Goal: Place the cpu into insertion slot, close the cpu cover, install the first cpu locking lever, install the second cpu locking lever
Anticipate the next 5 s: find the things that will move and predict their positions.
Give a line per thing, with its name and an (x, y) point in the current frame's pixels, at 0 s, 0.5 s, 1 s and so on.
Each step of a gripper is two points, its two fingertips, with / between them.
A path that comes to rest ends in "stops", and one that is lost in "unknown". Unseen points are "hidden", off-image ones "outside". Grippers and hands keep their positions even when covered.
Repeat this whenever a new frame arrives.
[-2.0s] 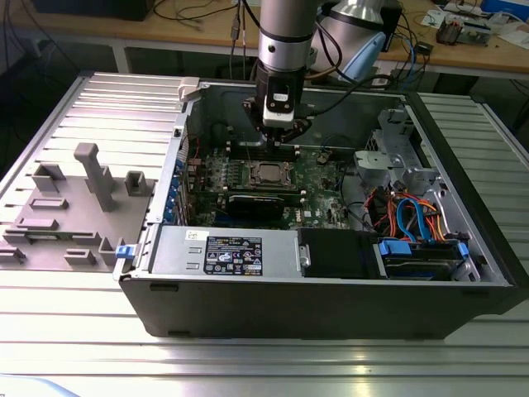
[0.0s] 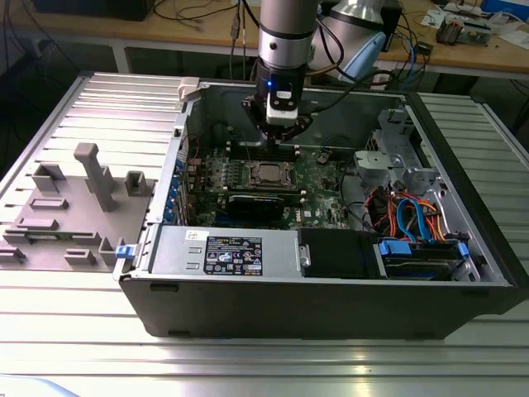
gripper: (272, 151)/(272, 150) (272, 150)/(272, 150) (272, 150)/(272, 150) (267, 150)/(266, 150) (265, 150)/(265, 150) (265, 150)/(265, 150) (265, 150)/(265, 150) (265, 150)/(265, 150) (265, 150)/(265, 150) (258, 150)/(258, 150) (255, 150)/(255, 150)

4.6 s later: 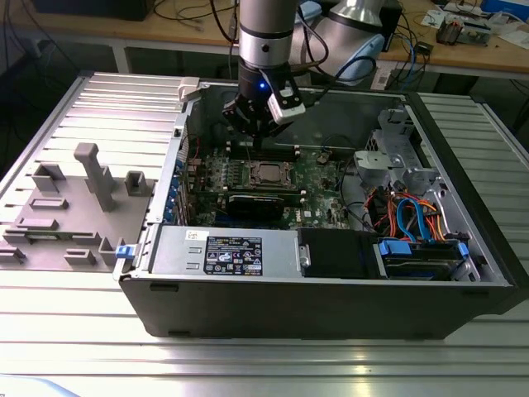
gripper: (257, 150)/(257, 150) (255, 150)/(254, 150) (249, 150)/(249, 150) (241, 150)/(241, 150) (237, 150)/(237, 150) (237, 147)/(236, 147) (237, 143)/(237, 143) stops

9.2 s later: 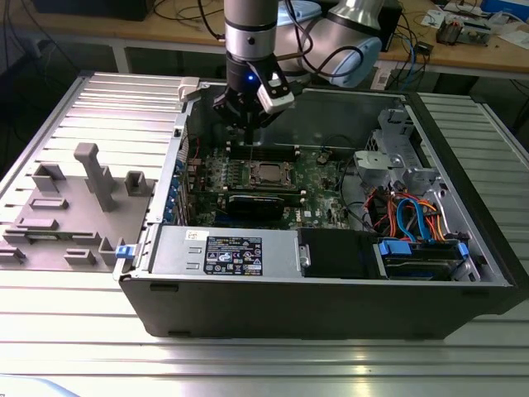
metal cpu locking lever: (252, 149) (265, 154) stops
gripper: (248, 142)/(247, 142) (251, 142)/(250, 142) (252, 142)/(252, 142) (252, 142)/(252, 142) (253, 142)/(252, 142) (253, 141)/(252, 141) (255, 142)/(255, 142) (260, 144)/(259, 144) (262, 147)/(262, 147) (266, 149)/(266, 149) (267, 150)/(266, 150)

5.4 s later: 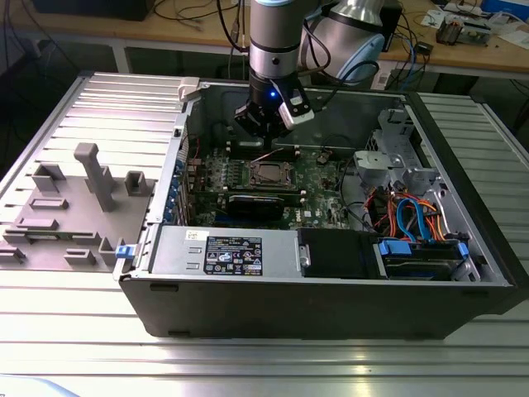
gripper: (267, 150)/(266, 150) (267, 150)/(266, 150) (266, 150)/(266, 150) (266, 150)/(266, 150) (267, 149)/(267, 149) (269, 150)/(269, 150) (270, 151)/(270, 151) (273, 151)/(273, 151) (275, 153)/(275, 153) stops

